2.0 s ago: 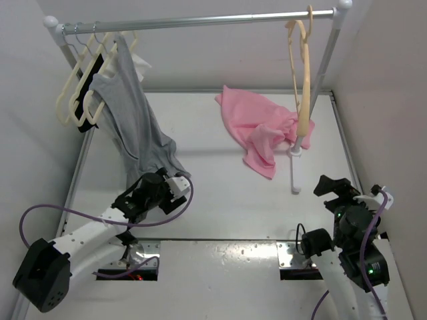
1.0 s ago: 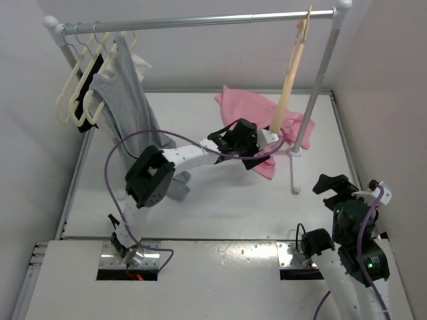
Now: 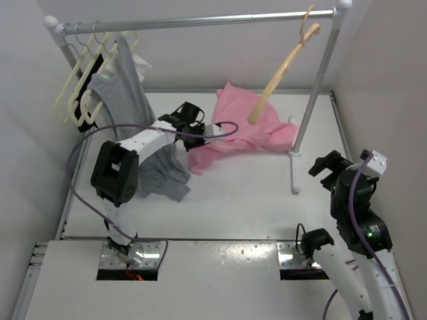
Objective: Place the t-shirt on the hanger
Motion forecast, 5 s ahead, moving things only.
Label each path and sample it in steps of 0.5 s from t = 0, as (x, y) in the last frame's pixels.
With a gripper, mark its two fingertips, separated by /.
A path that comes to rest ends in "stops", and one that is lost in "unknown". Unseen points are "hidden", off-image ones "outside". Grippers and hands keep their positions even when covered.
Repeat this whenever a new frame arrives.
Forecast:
pink t-shirt: (242, 127) (224, 141) (223, 142) (223, 142) (223, 142) (223, 142) (221, 142) stops
tan plastic hanger: (286, 69) (289, 68) (288, 66) (287, 63) (294, 59) (283, 64) (261, 78) (253, 131) (252, 159) (252, 165) (253, 170)
robot's left gripper: (199, 147)/(199, 147) (175, 186)/(170, 196) (183, 171)/(183, 184) (183, 171)/(184, 184) (183, 172)/(184, 185) (183, 172)/(184, 185) (187, 159)/(188, 173) (205, 137)/(201, 156) (236, 122)/(230, 143) (247, 122)/(242, 138) (237, 142)/(236, 144)
robot's right gripper: (319, 158)/(344, 173) (305, 111)/(336, 117) (282, 66)/(309, 70) (271, 58)/(286, 68) (266, 66)/(267, 68) (257, 69)/(257, 70) (245, 108)/(245, 108) (248, 167)/(248, 166) (248, 181)/(248, 180) (249, 185)/(249, 185) (252, 189)/(253, 189)

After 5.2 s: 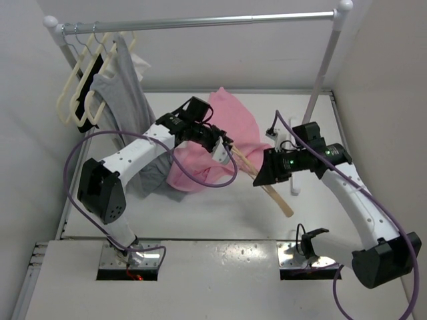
tan plastic hanger: (253, 172) (251, 180) (250, 177) (248, 172) (251, 170) (260, 174) (266, 173) (266, 174) (262, 179) (256, 185) (255, 181)
robot's left gripper: (233, 144)/(232, 146) (229, 154)/(228, 156) (227, 153)/(226, 156) (227, 149)/(226, 152) (228, 140)/(220, 160) (195, 153)/(193, 167) (186, 175)/(185, 191) (192, 180)/(192, 182) (192, 180)/(192, 180) (194, 170)/(194, 170) (186, 180)/(186, 180)
robot's right gripper: (254, 183)/(259, 182) (244, 163)/(260, 155) (247, 163)/(261, 148) (244, 168)/(255, 158) (242, 165)/(244, 164) (256, 165)/(257, 164) (260, 167)/(262, 166) (260, 168)/(262, 166) (258, 176)/(259, 174) (250, 183)/(252, 181) (249, 172)/(250, 171)

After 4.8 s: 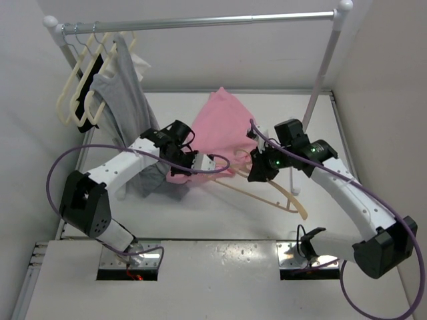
tan plastic hanger: (253, 182) (258, 180) (246, 167) (250, 176) (248, 181) (245, 176) (241, 180) (237, 175) stops
robot's left gripper: (190, 175)/(190, 175) (188, 177)/(188, 177) (188, 180)/(188, 180) (185, 175)/(185, 175) (187, 171)/(187, 171) (190, 176)/(190, 176) (196, 160)/(196, 160) (206, 164)/(206, 164) (219, 155)/(219, 155) (223, 163)/(220, 170) (220, 160)/(215, 176)
robot's right gripper: (249, 178)/(250, 177) (251, 178)/(252, 176) (245, 167)/(245, 165) (249, 178)/(250, 175) (248, 182)/(249, 180) (245, 176)/(245, 173) (241, 183)/(242, 181) (235, 175)/(236, 173) stops

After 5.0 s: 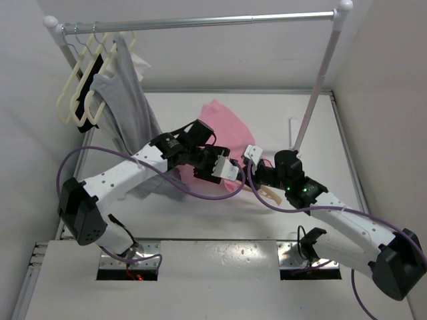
pink t-shirt: (217, 148) (216, 151) (216, 153) (214, 155) (212, 156) (211, 157) (211, 156) (210, 157) (210, 156) (208, 157) (206, 159)
tan plastic hanger: (235, 175) (232, 173) (226, 155) (217, 155) (214, 154) (213, 155) (212, 155) (209, 155) (202, 159) (197, 161) (192, 163)
robot's left gripper: (220, 160)/(215, 176) (216, 167)/(215, 170) (208, 155)/(209, 158) (201, 161)/(202, 164) (198, 160)/(200, 162) (198, 160)/(199, 163) (197, 160)/(199, 163) (192, 161)/(193, 164) (191, 164)/(192, 167) (183, 166)/(184, 169) (185, 168)/(186, 171)
robot's right gripper: (233, 176)/(234, 173) (232, 176)/(233, 174) (234, 149)/(257, 137) (238, 167)/(249, 165) (227, 182)/(238, 179) (228, 179)/(234, 178) (237, 175)/(237, 175) (260, 160)/(261, 160) (266, 154)/(266, 154) (279, 158)/(280, 158) (246, 172)/(266, 170)

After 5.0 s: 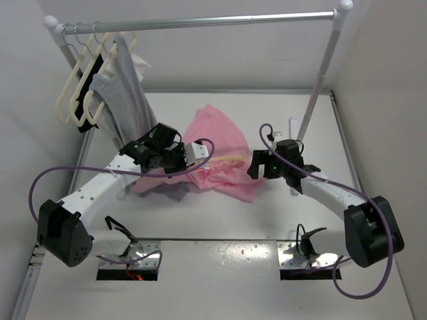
pink t-shirt: (206, 159) (205, 159) (206, 159) (209, 159) (213, 160) (213, 161) (214, 161) (215, 160) (215, 159) (212, 157) (216, 158)
tan plastic hanger: (191, 163) (192, 163) (193, 162) (196, 161) (203, 164) (203, 161) (202, 165) (201, 170) (202, 166) (207, 168) (216, 164)
robot's left gripper: (185, 168)/(185, 171) (185, 168)/(186, 170) (185, 166)/(186, 169) (187, 167)/(187, 170) (188, 169)/(188, 172) (187, 166)/(188, 169) (186, 171)/(187, 174) (187, 178)/(187, 181) (190, 173)/(190, 176) (195, 176)/(195, 179) (206, 168)/(206, 171)
robot's right gripper: (248, 171)/(267, 169) (219, 181)/(236, 173) (223, 182)/(224, 181) (261, 183)/(262, 183) (274, 173)/(274, 173) (277, 176)/(277, 177) (279, 176)/(279, 176) (274, 167)/(275, 167) (268, 160)/(268, 159) (263, 148)/(263, 147) (256, 154)/(275, 144)

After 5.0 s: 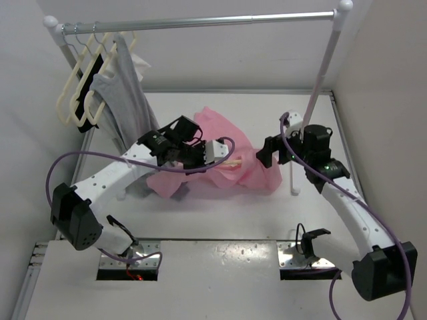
pink t-shirt: (216, 158) (222, 159) (223, 159) (226, 161) (233, 159) (253, 142) (278, 115) (277, 93) (275, 89) (279, 96) (287, 99)
tan plastic hanger: (216, 164) (224, 162) (225, 163) (232, 159) (240, 152) (258, 115) (301, 67) (294, 45) (296, 41) (294, 51) (298, 51)
robot's left gripper: (206, 168)/(206, 171) (211, 163)/(211, 166) (213, 164)/(213, 167) (209, 152)/(209, 157) (196, 140)/(197, 154) (195, 100)/(206, 124) (185, 133)/(200, 151) (183, 137)/(197, 155) (182, 141)/(197, 159) (182, 146)/(197, 163) (182, 155)/(197, 171)
robot's right gripper: (256, 154)/(275, 144) (246, 154)/(258, 134) (238, 167)/(246, 154) (237, 163)/(238, 160) (248, 159)/(250, 156) (265, 121)/(268, 119) (310, 80)/(314, 79) (296, 54)/(300, 53) (296, 50)/(300, 50) (289, 79)/(322, 75) (349, 107)/(389, 113)

